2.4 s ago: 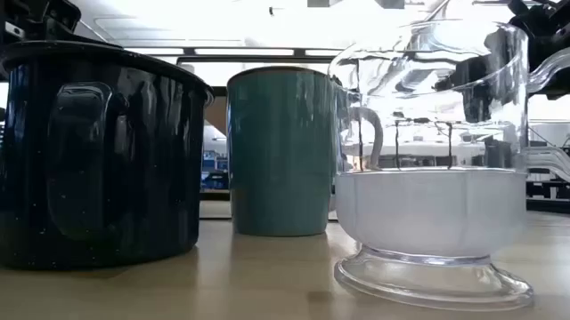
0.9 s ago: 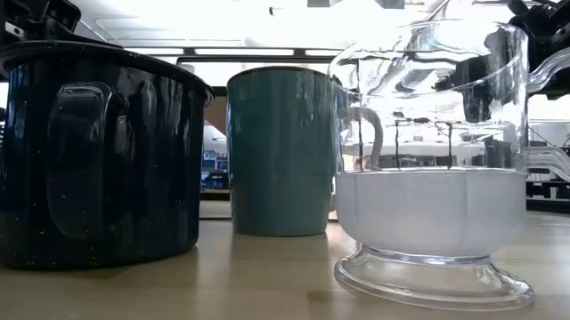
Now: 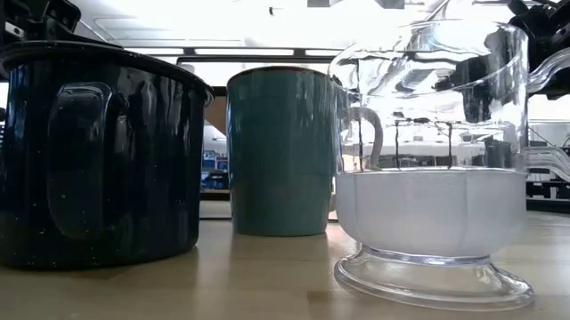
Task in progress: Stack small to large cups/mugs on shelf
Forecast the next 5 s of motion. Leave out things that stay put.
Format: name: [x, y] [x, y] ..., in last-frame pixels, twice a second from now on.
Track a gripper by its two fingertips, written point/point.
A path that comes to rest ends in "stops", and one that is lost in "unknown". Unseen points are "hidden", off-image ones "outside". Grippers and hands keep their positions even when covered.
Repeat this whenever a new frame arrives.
robot's left gripper: [137, 40]/[123, 29] [137, 40]/[123, 29] [137, 40]/[123, 29] [138, 27]/[125, 13] [142, 32]/[131, 17] [137, 28]/[125, 4] [140, 33]/[130, 9] [140, 45]/[132, 21] [134, 40]/[125, 15] [134, 45]/[125, 20] [132, 47]/[123, 21]
robot's right gripper: [458, 69]/[449, 79] [458, 69]/[449, 79] [458, 66]/[449, 78] [456, 47]/[447, 62] [453, 50]/[445, 64] [453, 49]/[445, 63] [453, 49]/[445, 63] [453, 44]/[445, 59] [465, 16]/[453, 34] outside/[431, 16] outside/[439, 21]

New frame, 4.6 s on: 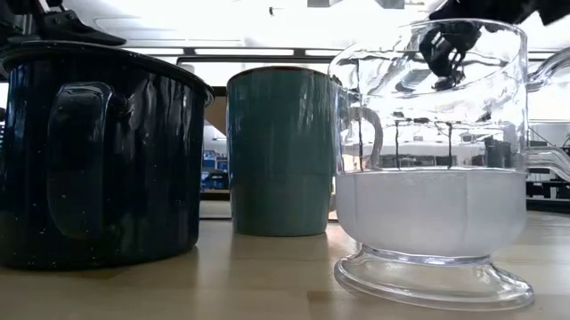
clear glass footed mug: [434, 164] [434, 164] [434, 164] [434, 164] [434, 164] [434, 164] [434, 164] [429, 163] [464, 139] [514, 139] [521, 136]
robot's right gripper: outside/[436, 17] [463, 9]/[444, 37] outside/[454, 32] outside [422, 20]/[422, 60] [432, 41]/[431, 78] [442, 66]/[437, 102] [444, 80]/[439, 119] [457, 113]/[454, 147] [467, 132]/[466, 139] [488, 160]/[487, 163]

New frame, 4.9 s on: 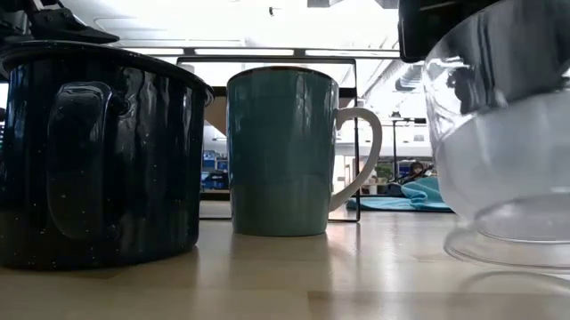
clear glass footed mug: [521, 134] [520, 141] [521, 150] [519, 163] [507, 149] [500, 130] [460, 87] [416, 49] [386, 47] [357, 50] [330, 75]
robot's left gripper: [128, 45]/[117, 18] [128, 45]/[118, 18] [128, 45]/[118, 18] [128, 45]/[118, 18] [129, 47]/[120, 20] [131, 49]/[122, 23] [134, 51]/[127, 25] [138, 52]/[131, 27] [140, 53]/[134, 29] stops
robot's right gripper: [479, 148]/[478, 151] [495, 163]/[495, 164] [501, 154]/[501, 155] [491, 168]/[491, 168] [485, 138]/[485, 138] [477, 124]/[477, 124] [439, 88]/[439, 88] [401, 54]/[401, 54] [381, 55]/[381, 55] [343, 60]/[343, 60] [323, 85]/[323, 85]

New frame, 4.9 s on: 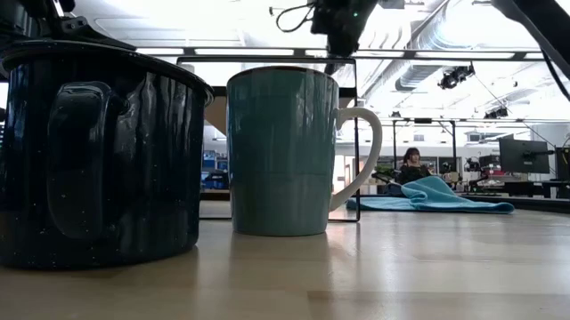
robot's right gripper: [324, 78]/[324, 78] [304, 78]/[304, 78] [291, 76]/[291, 76] [289, 89]/[289, 89] [290, 91]/[290, 91] [287, 101]/[287, 101] [288, 102]/[288, 102] [289, 102]/[289, 102] [286, 106]/[286, 106] [288, 108]/[288, 108] [290, 110]/[290, 110]

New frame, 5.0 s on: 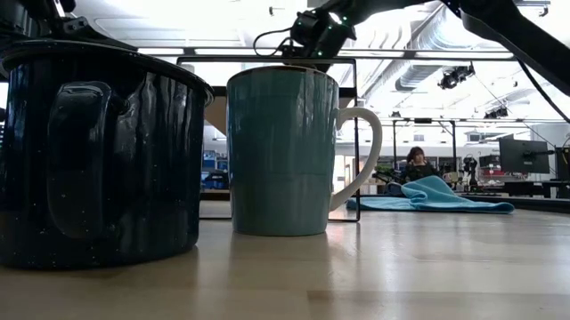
robot's right gripper: [290, 110]/[290, 110] [292, 110]/[292, 110] [290, 107]/[291, 108] [286, 103]/[287, 104] [282, 103]/[283, 104] [278, 110]/[279, 111] stops

